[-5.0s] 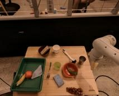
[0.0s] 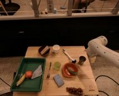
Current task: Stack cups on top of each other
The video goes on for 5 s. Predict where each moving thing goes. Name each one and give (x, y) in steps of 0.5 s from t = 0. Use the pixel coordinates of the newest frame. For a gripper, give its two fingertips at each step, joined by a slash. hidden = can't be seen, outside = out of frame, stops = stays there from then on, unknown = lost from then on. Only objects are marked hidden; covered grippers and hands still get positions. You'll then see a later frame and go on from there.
robot's right gripper: (92, 63)/(85, 52) (92, 62)/(85, 52) (93, 62)/(86, 52) (93, 62)/(85, 52) (93, 63)/(85, 53) (93, 63)/(85, 53) (94, 63)/(85, 54) (94, 63)/(84, 55) (94, 64)/(84, 55) (93, 64)/(84, 56) (93, 64)/(83, 57)

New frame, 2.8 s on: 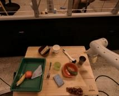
robot's right gripper: (94, 63)/(85, 54) (94, 63)/(85, 54) (94, 63)/(84, 55) (93, 64)/(84, 56) (93, 64)/(83, 57) (93, 65)/(83, 57) (93, 65)/(82, 58) (93, 65)/(82, 59) stops

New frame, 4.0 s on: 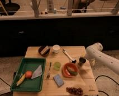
robot's right gripper: (93, 66)/(82, 59) (93, 66)/(82, 59) (92, 65)/(82, 60) (93, 66)/(82, 59) (93, 66)/(82, 59) (93, 66)/(82, 59) (93, 66)/(82, 59) (91, 64)/(84, 60) (93, 65)/(82, 59) (93, 65)/(81, 59) (89, 62)/(78, 57)

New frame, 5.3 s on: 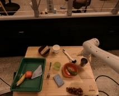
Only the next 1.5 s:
robot's right gripper: (89, 62)/(78, 57) (89, 63)/(78, 58) (88, 63)/(80, 60) (84, 61)/(83, 61)

